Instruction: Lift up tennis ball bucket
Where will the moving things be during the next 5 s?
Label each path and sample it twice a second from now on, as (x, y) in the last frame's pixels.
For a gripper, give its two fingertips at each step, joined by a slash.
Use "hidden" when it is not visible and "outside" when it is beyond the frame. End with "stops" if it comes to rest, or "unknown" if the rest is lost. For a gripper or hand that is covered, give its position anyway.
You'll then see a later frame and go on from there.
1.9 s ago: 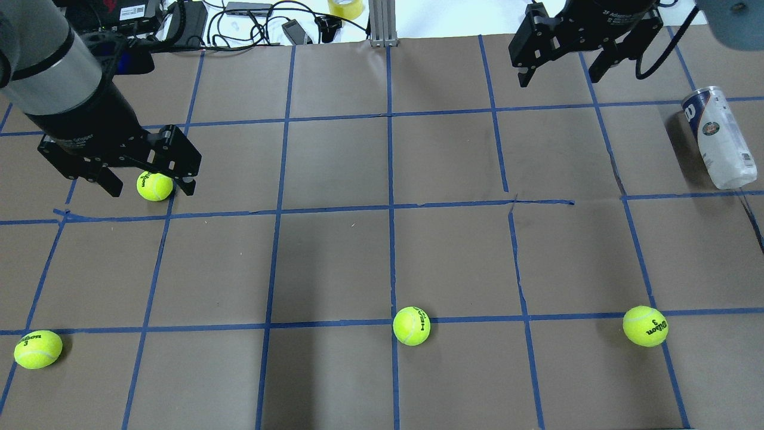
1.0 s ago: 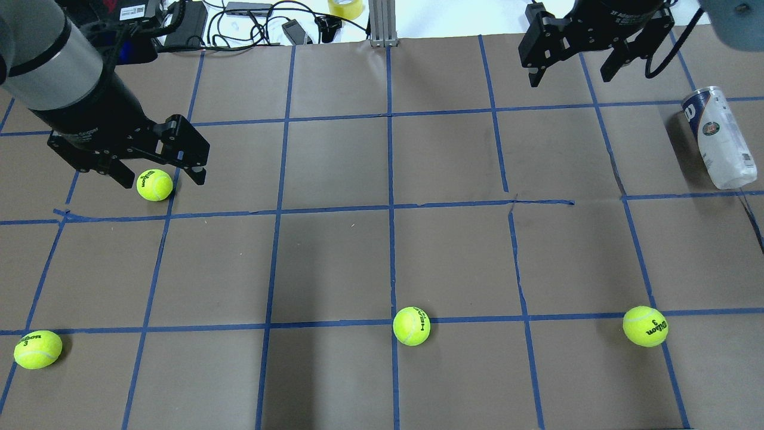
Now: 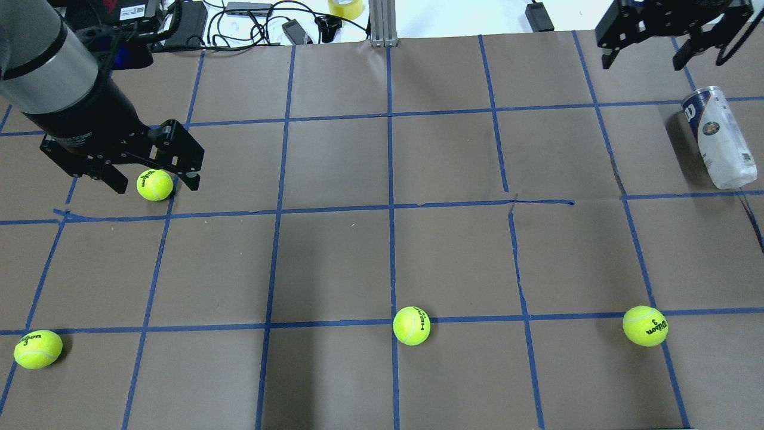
white and blue tennis ball can: (720, 137) (720, 137) (720, 137) (720, 137) (721, 137) (719, 137) (727, 124) (696, 97) (608, 100) (520, 127) (440, 141)
robot's left gripper: (128, 189)/(195, 185) (127, 189)/(194, 185) (128, 189)/(194, 186) (129, 193)/(195, 190) (129, 194)/(195, 191) (129, 194)/(195, 190) (128, 194)/(195, 190) (129, 193)/(195, 190) (95, 183)/(164, 177) (44, 185)/(112, 178) (28, 191)/(95, 182)
robot's right gripper: (616, 61)/(680, 62) (677, 41)/(730, 39) (687, 75)/(732, 73) (683, 95)/(724, 92) (685, 104)/(726, 102) (681, 100)/(718, 98) (685, 90)/(717, 86) (632, 54)/(663, 46) (531, 80)/(558, 66) (464, 111)/(482, 88) (370, 156)/(378, 123)

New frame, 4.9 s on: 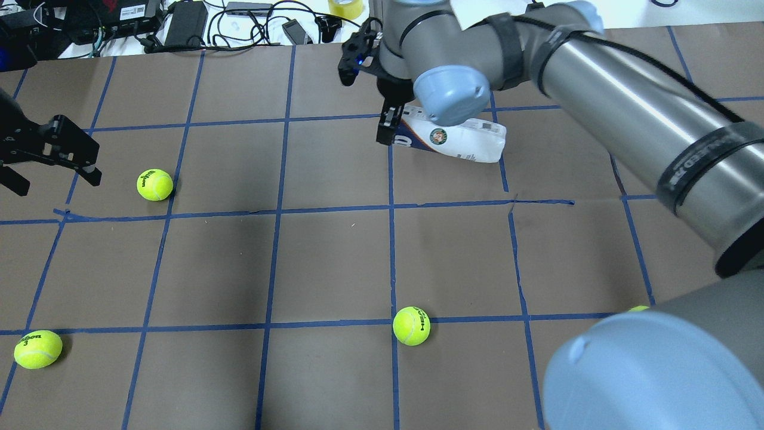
white and blue tennis ball can: (449, 135) (415, 159) (390, 176) (389, 185) stops
robot's left gripper: (30, 191)/(96, 181) (27, 192)/(94, 183) (27, 192)/(94, 183) (27, 193)/(94, 183) (40, 186)/(105, 176) (113, 161)/(164, 145) (208, 135)/(250, 120) (272, 148)/(308, 136) (314, 172)/(346, 160) (338, 192)/(366, 177) (345, 192)/(368, 177)
robot's right gripper: (390, 139)/(401, 108) (347, 189)/(349, 156) (343, 198)/(343, 165) (339, 197)/(346, 159) (348, 159)/(360, 119) (431, 88)/(456, 44) (493, 82)/(527, 42) (519, 105)/(563, 70) (529, 99)/(591, 82) stops

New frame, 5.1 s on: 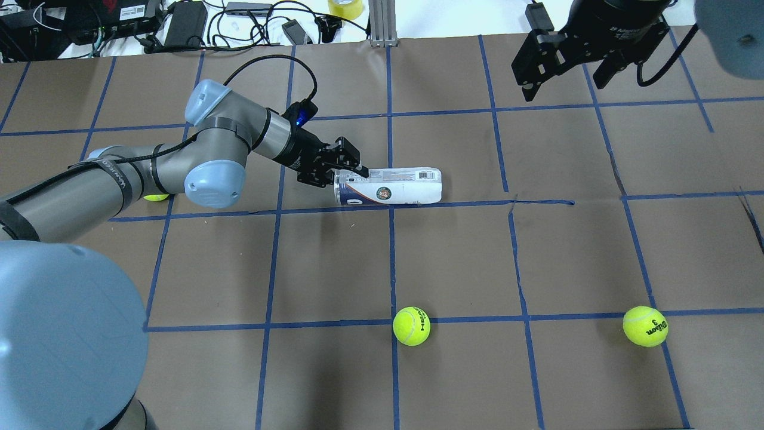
white and blue tennis ball can: (388, 188) (377, 167) (340, 127) (286, 116) (295, 117) (305, 127) (310, 134) stops
robot's left gripper: (348, 186)/(367, 173) (355, 152)/(359, 149) (333, 102)/(334, 100) (289, 90)/(291, 89) (300, 93)/(303, 92) (314, 105)/(316, 104) (318, 113)/(326, 112) (309, 110)/(349, 103) (283, 93)/(335, 86) (188, 94)/(246, 91) (150, 139)/(211, 135)
robot's right gripper: (529, 94)/(594, 83) (530, 95)/(596, 83) (533, 90)/(602, 83) (534, 89)/(605, 91) stops

